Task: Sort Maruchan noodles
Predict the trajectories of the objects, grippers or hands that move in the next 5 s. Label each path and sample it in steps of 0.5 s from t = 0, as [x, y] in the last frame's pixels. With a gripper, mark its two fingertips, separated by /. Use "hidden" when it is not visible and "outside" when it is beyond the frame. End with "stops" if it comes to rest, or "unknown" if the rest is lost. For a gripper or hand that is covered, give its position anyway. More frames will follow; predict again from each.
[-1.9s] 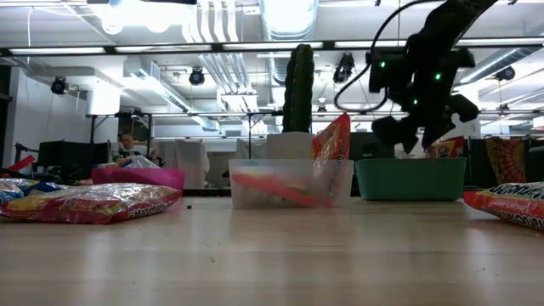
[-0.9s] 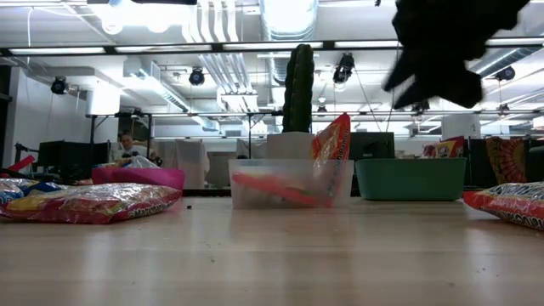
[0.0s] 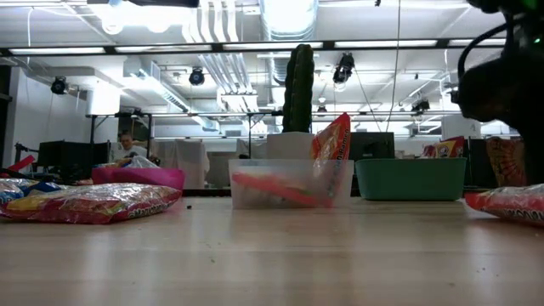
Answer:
orange chicken ramen packet: [524, 205] [331, 210] [140, 214] [140, 214] [140, 214] [156, 211] [190, 209] [242, 210] [244, 210] [251, 209] [255, 208]
robot's left gripper: [196, 3]/[195, 2] [204, 12]/[203, 11] [191, 32]/[186, 28] [145, 66]/[134, 58] [110, 141]/[97, 138] [86, 181]/[73, 181] [155, 211]/[147, 216] [145, 189]/[136, 193] [143, 203]/[133, 208] [154, 227]/[145, 233] [156, 228]/[147, 234]
robot's right gripper: outside [337, 33]/[340, 49] [362, 64]/[361, 82] [364, 151]/[363, 160] [338, 154]/[349, 175] [303, 158]/[334, 198] [300, 161]/[331, 199] [286, 158]/[320, 197] [276, 144]/[310, 184] [272, 160]/[306, 197] [259, 157]/[294, 198]

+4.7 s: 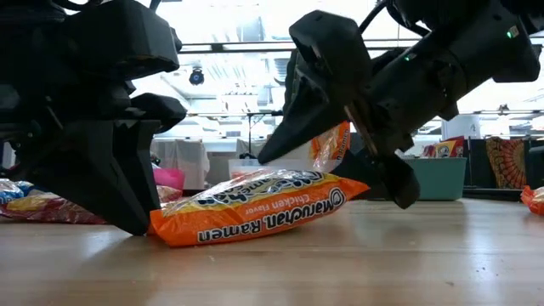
orange chicken ramen packet: [255, 208] [255, 208] [252, 204] [248, 198] [246, 189] [243, 153] [243, 101] [267, 77] [291, 53] [299, 109] [300, 149]
robot's left gripper: [155, 227]/[146, 233] [156, 228]/[147, 234] [157, 228]/[147, 234] [161, 226]/[152, 232] [161, 213]/[152, 219] [173, 117]/[167, 121] outside outside outside [167, 13]/[166, 13] [169, 19]/[169, 19]
robot's right gripper: [261, 161]/[297, 201] [257, 156]/[292, 197] [244, 179]/[275, 213] [252, 175]/[261, 187] [253, 160]/[253, 161] [250, 122]/[250, 122] [242, 52]/[242, 52] [286, 1]/[286, 1] [291, 25]/[291, 25] [294, 98]/[294, 98] [290, 133]/[290, 133]

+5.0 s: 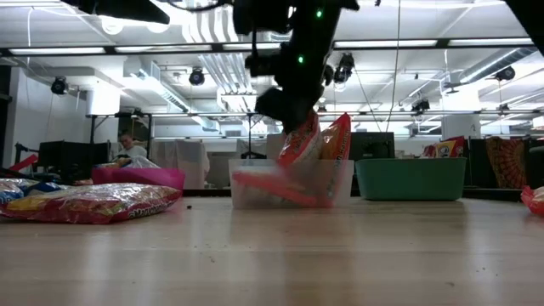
robot's left gripper: [169, 19]/[169, 19] [170, 22]/[170, 22] [170, 22]/[170, 21] outside outside outside outside outside stops
robot's right gripper: [290, 133]/[290, 133] [288, 151]/[289, 151] [282, 123]/[289, 117] [311, 41]/[321, 39] [371, 61]/[374, 58] [338, 52]/[340, 51] outside [377, 51]/[377, 54] [501, 120]/[502, 121] [541, 197]/[541, 197] [414, 103]/[414, 103]

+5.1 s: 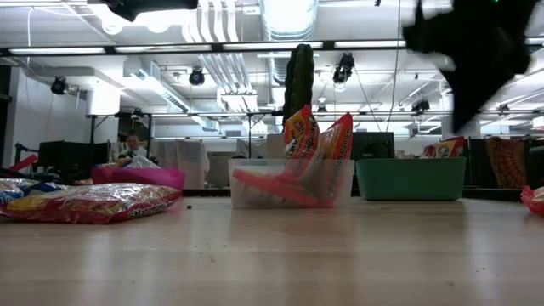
orange chicken ramen packet: [539, 201] [527, 197] [391, 203] [391, 203] [391, 203] [391, 203] [390, 201] [390, 201] [387, 200] [380, 195] [361, 166]
robot's left gripper: [196, 3]/outside [196, 3]/[196, 0] outside [245, 40]/[244, 37] [314, 137]/[315, 139] [337, 188]/[339, 192] [321, 205]/[323, 209] [321, 204]/[323, 209] [321, 205]/[323, 209] [322, 205]/[324, 209] [293, 131]/[293, 134]
robot's right gripper: [453, 132]/[453, 132] outside [350, 90]/[350, 90] [373, 118]/[373, 118] [405, 149]/[405, 150] [425, 166]/[435, 175] [403, 176]/[426, 205] [384, 193]/[406, 221] [356, 190]/[378, 218] [346, 190]/[359, 209] [343, 168]/[345, 173]

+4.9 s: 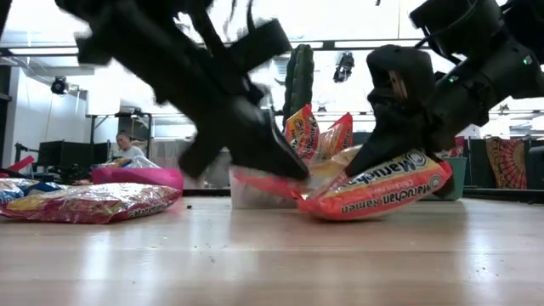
orange chicken ramen packet: [376, 184] [301, 96] [291, 102] [284, 114] [283, 132] [277, 138] [273, 146] stops
robot's left gripper: [304, 164]/[305, 168] outside outside outside outside outside outside outside outside outside [186, 45]/[185, 40]
robot's right gripper: [348, 176]/[350, 180] [288, 85]/[289, 90] [281, 80]/[285, 83] [274, 116]/[278, 117] [270, 125]/[281, 128] [261, 119]/[273, 122] [260, 150]/[266, 151] [256, 122]/[272, 125] [264, 139]/[269, 139] [283, 93]/[287, 93] [328, 72]/[330, 71]

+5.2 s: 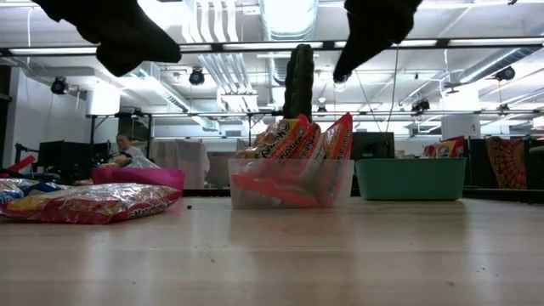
dark red and yellow ramen packet: [94, 203] [94, 203] [94, 203] [94, 203] [94, 203] [94, 202] [98, 197] [121, 174] [164, 114] [209, 99] [217, 82]
robot's left gripper: [178, 56]/[177, 51] [141, 113]/[138, 111] [137, 125]/[130, 123] [139, 143]/[126, 148] [147, 162]/[136, 168] [148, 186]/[141, 188] [146, 195]/[143, 196] [168, 158]/[168, 158] [191, 73]/[191, 73] [227, 52]/[227, 52] [246, 32]/[246, 32]
robot's right gripper: [336, 76]/[338, 75] [334, 61]/[336, 62] [353, 42]/[354, 44] [358, 42]/[358, 44] [358, 42]/[358, 44] [362, 57]/[362, 59] [361, 55]/[362, 57] outside [342, 19]/[342, 37] [270, 30]/[285, 70] [235, 54]/[261, 81]

